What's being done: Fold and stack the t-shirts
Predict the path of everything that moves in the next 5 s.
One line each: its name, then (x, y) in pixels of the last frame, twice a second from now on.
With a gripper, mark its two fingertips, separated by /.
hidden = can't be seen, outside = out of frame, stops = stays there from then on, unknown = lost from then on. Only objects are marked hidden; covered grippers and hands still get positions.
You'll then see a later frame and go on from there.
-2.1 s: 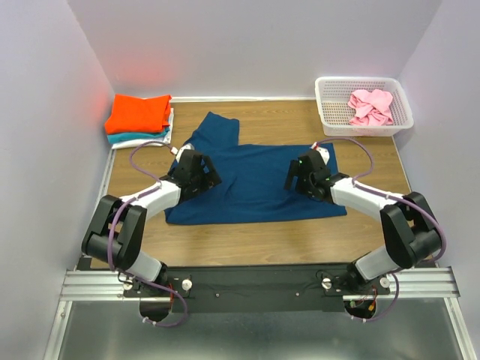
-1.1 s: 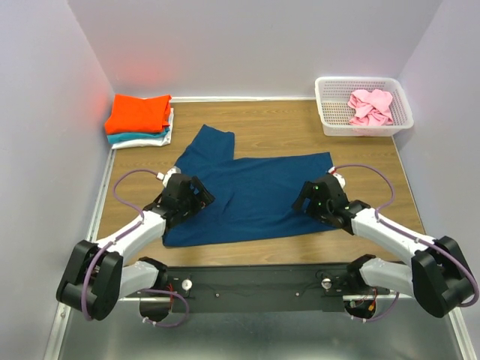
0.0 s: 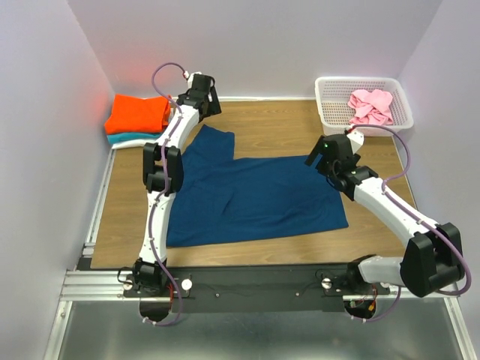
robot's left gripper: (192, 117)/(212, 111) (194, 126)/(208, 124) (200, 127)/(207, 126) (205, 128)/(205, 128) (205, 127)/(205, 127) (207, 130)/(207, 130) (206, 130)/(206, 130) (204, 131)/(204, 131) (203, 134)/(203, 134) (200, 140)/(200, 140) (199, 158)/(199, 158)
robot's right gripper: (311, 158)/(333, 169) (311, 161)/(333, 172) (310, 163)/(332, 173) (310, 164)/(332, 175) (308, 150)/(330, 161) (308, 145)/(327, 152) (313, 148)/(328, 153) (316, 151)/(327, 155) (322, 156)/(324, 156) (321, 154)/(321, 154) (327, 160)/(327, 160)

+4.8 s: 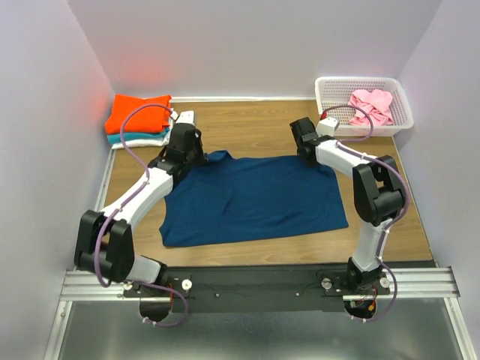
dark blue t-shirt: (253, 198) (253, 204) (253, 207) stops
robot's left gripper: (201, 152)/(201, 152) (189, 173)/(189, 173) (181, 182)/(181, 182) (184, 197)/(184, 197) (186, 205)/(186, 205) (188, 217)/(194, 212) (188, 210)/(208, 197) (183, 185)/(202, 173) (187, 183)/(205, 173) (186, 183)/(203, 173) (182, 183)/(201, 173)
robot's right gripper: (323, 156)/(323, 156) (331, 163)/(331, 163) (330, 166)/(330, 166) (332, 166)/(332, 166) (333, 171)/(333, 171) (334, 182)/(340, 185) (310, 176)/(334, 183) (234, 200)/(245, 190) (206, 212)/(209, 199) (216, 229)/(217, 215) (229, 238)/(232, 221)

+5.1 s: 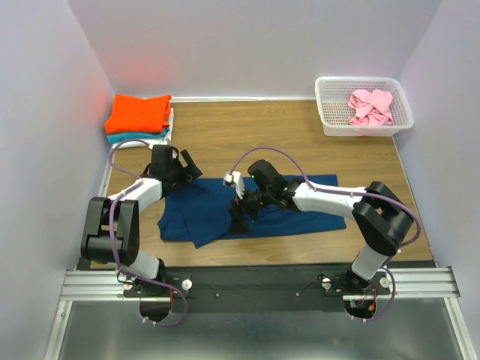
dark blue t-shirt: (251, 209) (251, 209) (251, 209) (251, 209) (251, 209) (251, 208) (251, 208) (251, 208) (251, 207) (251, 198) (255, 192)
robot's left gripper: (182, 183)/(200, 172) (171, 197)/(187, 186) (175, 203)/(185, 195) (180, 199)/(180, 198) (180, 198)/(180, 198) (176, 182)/(176, 182) (170, 190)/(172, 189) (157, 178)/(176, 163) (190, 191)/(209, 181) (190, 179)/(208, 169) (212, 148)/(230, 140)
robot's right gripper: (229, 233)/(234, 215) (224, 208)/(242, 202) (218, 209)/(236, 205) (216, 208)/(233, 205) (220, 208)/(228, 207) (223, 204)/(224, 204) (223, 203)/(230, 202) (237, 190)/(260, 190) (297, 171)/(319, 180) (312, 169)/(331, 181) (299, 194)/(320, 203)

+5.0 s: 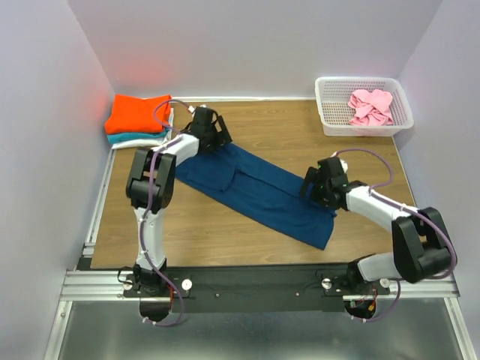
dark blue t-shirt: (255, 192) (255, 190) (259, 186) (259, 182) stops
robot's left gripper: (212, 148)/(230, 140) (230, 128)/(247, 122) (253, 126)/(269, 121) (261, 123)/(275, 117) (260, 113)/(272, 106) (245, 115)/(266, 115) (224, 233)/(244, 231) (236, 250)/(247, 249) (235, 256)/(237, 255) (233, 256)/(233, 256) (232, 256)/(232, 256)
robot's right gripper: (299, 194)/(320, 203) (278, 239)/(298, 239) (274, 248)/(292, 246) (262, 254)/(277, 249) (260, 242)/(277, 235) (274, 221)/(296, 220) (282, 213)/(306, 215) (283, 217)/(306, 218) (282, 219)/(306, 220) (280, 244)/(302, 243) (287, 253)/(296, 253)

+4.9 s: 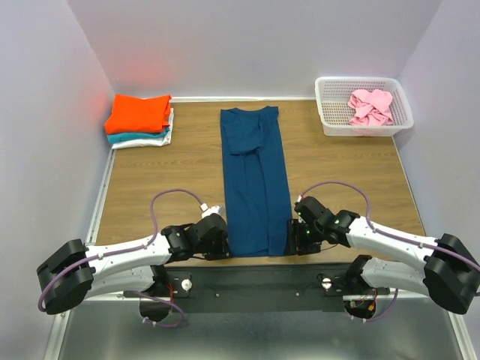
dark blue t-shirt: (258, 182) (258, 182) (258, 184) (256, 171) (256, 161) (256, 157) stops
robot's left gripper: (232, 255)/(232, 255) (231, 256)/(231, 256) (232, 251)/(232, 251) (239, 207)/(239, 207) (233, 180)/(233, 180) (227, 163)/(227, 163) (229, 157)/(229, 157) (223, 161)/(231, 160) (215, 153)/(237, 152) (197, 187)/(218, 184) (194, 191)/(213, 187)
robot's right gripper: (285, 253)/(298, 253) (293, 252)/(293, 252) (293, 250)/(293, 250) (284, 209)/(284, 209) (282, 173)/(282, 173) (283, 161)/(283, 161) (283, 158)/(283, 158) (279, 158)/(282, 158) (268, 153)/(289, 158) (241, 173)/(260, 173) (232, 153)/(251, 152)

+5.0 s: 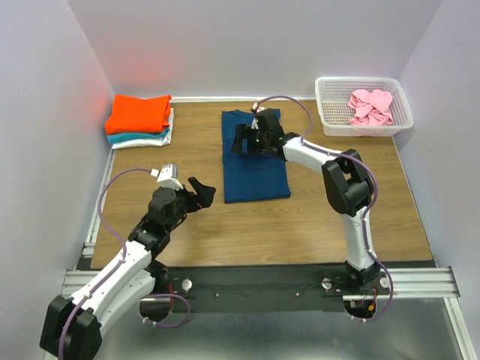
dark blue t-shirt: (256, 156) (256, 156) (256, 156) (256, 156) (256, 156) (255, 161) (254, 166) (255, 177) (254, 167) (254, 160) (254, 158)
robot's left gripper: (194, 192)/(214, 188) (205, 202)/(224, 199) (220, 199)/(228, 197) (228, 200)/(228, 200) (228, 200)/(228, 200) (228, 201)/(228, 201) (226, 210)/(226, 210) (228, 224)/(228, 224) (224, 196)/(224, 196) (213, 160)/(213, 160) (215, 141)/(215, 141)
robot's right gripper: (232, 151)/(251, 150) (262, 147)/(283, 151) (277, 167)/(297, 175) (280, 169)/(300, 178) (282, 185)/(295, 191) (286, 196)/(290, 198) (288, 206)/(288, 206) (292, 223)/(292, 223) (291, 186)/(291, 186) (292, 156)/(292, 156) (291, 141)/(291, 141)

